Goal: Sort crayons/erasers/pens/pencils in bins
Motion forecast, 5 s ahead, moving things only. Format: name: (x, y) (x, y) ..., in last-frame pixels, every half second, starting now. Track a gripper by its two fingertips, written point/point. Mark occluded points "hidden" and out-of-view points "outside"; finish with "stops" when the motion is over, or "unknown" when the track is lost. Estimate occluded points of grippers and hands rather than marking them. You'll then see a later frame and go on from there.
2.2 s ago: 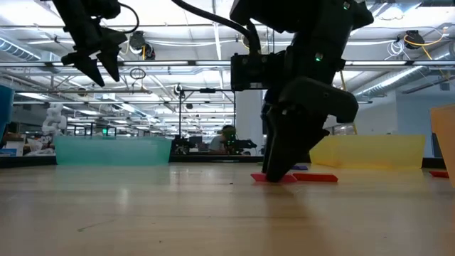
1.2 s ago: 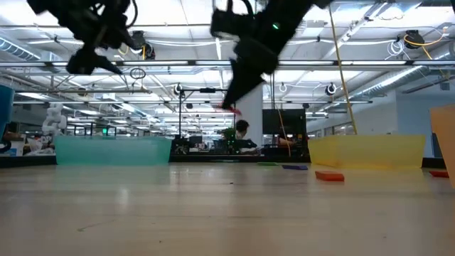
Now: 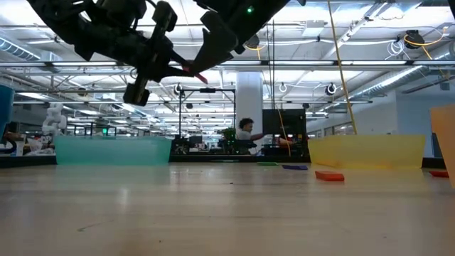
pink eraser: (195, 74) (181, 95) hidden hidden hidden hidden hidden hidden hidden hidden hidden
orange eraser: (329, 176) (329, 176) (329, 176) (329, 176) (329, 176) (337, 176) (346, 176) (348, 176) (347, 176) (246, 113) (217, 100)
robot's left gripper: (194, 75)/(196, 70) (183, 92)/(184, 91) (121, 130)/(123, 130) (118, 147)/(132, 144) (117, 109)/(133, 101) (111, 116)/(127, 108) (111, 115)/(127, 109) (111, 115)/(127, 109) (121, 114)/(134, 102) (139, 103)/(153, 80) (178, 105)/(193, 77)
robot's right gripper: (188, 70)/(190, 70) (183, 37)/(192, 41) (186, 20)/(199, 35) (260, 99)/(279, 110) (292, 146)/(322, 153) (309, 172)/(336, 173) (317, 165)/(345, 164) (322, 185)/(351, 184) (340, 189)/(347, 188) (233, 105)/(237, 106) (219, 106)/(221, 107)

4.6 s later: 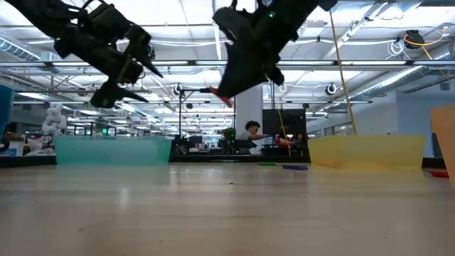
purple eraser: (295, 167) (295, 167) (295, 167) (295, 167) (295, 167) (295, 167) (295, 167) (295, 167) (297, 166) (299, 165) (259, 114)
robot's left gripper: (146, 101)/(160, 77) (187, 110)/(201, 82) (219, 106)/(227, 88) (218, 103)/(219, 100) (146, 118)/(147, 118) (121, 138)/(123, 138) (114, 145)/(127, 145) (121, 91)/(135, 85) (125, 85)/(138, 78) (129, 83)/(142, 75) (150, 83)/(162, 68)
robot's right gripper: (218, 97)/(222, 99) (214, 102)/(216, 103) (215, 102)/(217, 103) (211, 95)/(216, 97) (227, 45)/(232, 54) (248, 75)/(250, 80) (284, 129)/(294, 130) (281, 151)/(297, 152) (289, 170)/(304, 166) (295, 175)/(302, 173) (262, 125)/(263, 125)

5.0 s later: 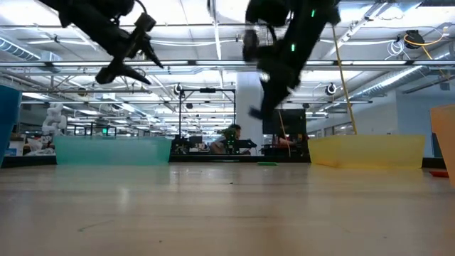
purple eraser: (259, 114) (242, 69) (230, 46) (229, 46) (228, 41) (226, 35) (226, 34) (227, 34) (212, 43) (177, 66) (136, 99)
robot's left gripper: (150, 83)/(162, 68) (209, 62)/(217, 42) (229, 52)/(232, 34) (227, 42)/(229, 28) (227, 35)/(228, 30) (224, 34)/(226, 22) (222, 34)/(224, 24) (223, 32)/(224, 26) (223, 29)/(223, 28) (214, 29)/(214, 28) (119, 106)/(120, 106)
robot's right gripper: (262, 125)/(263, 125) (243, 76)/(243, 75) (229, 49)/(229, 48) (227, 50)/(227, 49) (226, 48)/(226, 47) (225, 40)/(225, 39) (227, 36)/(227, 35) (225, 37)/(225, 36) (225, 38)/(225, 35) (220, 25)/(224, 12) (225, 39)/(236, 32)

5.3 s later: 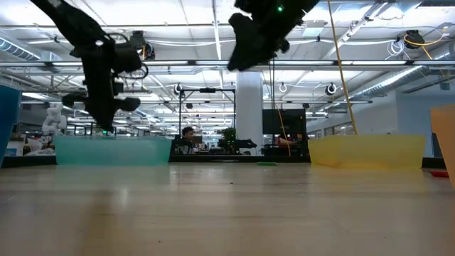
green eraser: (267, 164) (267, 164) (267, 164) (267, 164) (267, 164) (268, 164) (268, 164) (266, 162) (261, 158) (256, 154) (229, 107)
robot's left gripper: (108, 128)/(110, 128) (102, 152)/(108, 153) (112, 113)/(126, 112) (136, 55)/(146, 44) (152, 6)/outside (177, 7)/outside outside (78, 61)/(95, 47) (65, 95)/(82, 84) (91, 71)/(105, 50) (142, 64)/(152, 37)
robot's right gripper: (226, 68)/(237, 67) (242, 85)/(251, 88) (245, 68)/(251, 73) (248, 82)/(247, 83) (245, 114)/(255, 115) (257, 165)/(263, 164) (280, 171)/(281, 168) (270, 170)/(271, 169) (268, 174)/(271, 173) (271, 178)/(272, 177) (231, 108)/(231, 108)

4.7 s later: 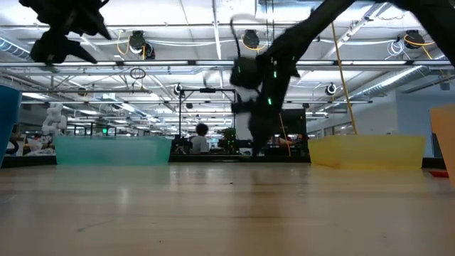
green eraser: (255, 152) (213, 78) (213, 78) (211, 76) (199, 76) (151, 101) (128, 128) hidden hidden hidden hidden
robot's left gripper: (94, 65)/(108, 43) (163, 78)/(172, 53) (203, 80)/(212, 57) (212, 78)/(217, 66) (211, 71)/(212, 70) (144, 96)/(145, 95) (118, 137)/(120, 137) (106, 134)/(120, 134) (136, 62)/(145, 53) (147, 31)/(148, 13) (156, 1)/outside
robot's right gripper: (257, 161)/(257, 160) (217, 81)/(217, 80) (216, 81)/(217, 80) (213, 78)/(213, 77) (211, 73)/(212, 73) (220, 60)/(224, 63) (218, 49)/(222, 55) (246, 57)/(246, 64) (239, 79)/(237, 86) (305, 101)/(291, 101) (410, 143)/(385, 143)

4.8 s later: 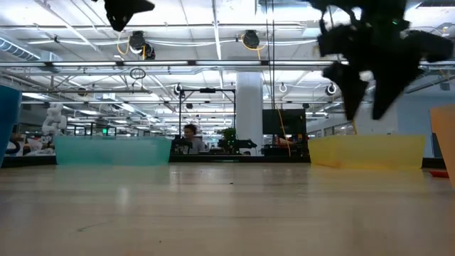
red eraser: (442, 174) (441, 173) (439, 173) (388, 155) (264, 110) (223, 94) (222, 92) (201, 95) (127, 124) hidden hidden
robot's left gripper: (153, 10)/outside (166, 5)/outside outside (120, 17)/outside (157, 87)/(168, 60) (203, 104)/(213, 79) (222, 100)/(230, 84) (210, 94)/(211, 92) (121, 129)/(122, 129) (107, 145)/(119, 146) (179, 114)/(191, 109)
robot's right gripper: (363, 120)/(342, 119) outside/(427, 160) outside/(450, 185) (411, 166)/(403, 165) (260, 103)/(259, 102) (220, 97)/(221, 96) (227, 102)/(228, 102) (216, 73)/(219, 74) (221, 37)/(226, 45) (224, 36)/(230, 46) (226, 43)/(234, 51)

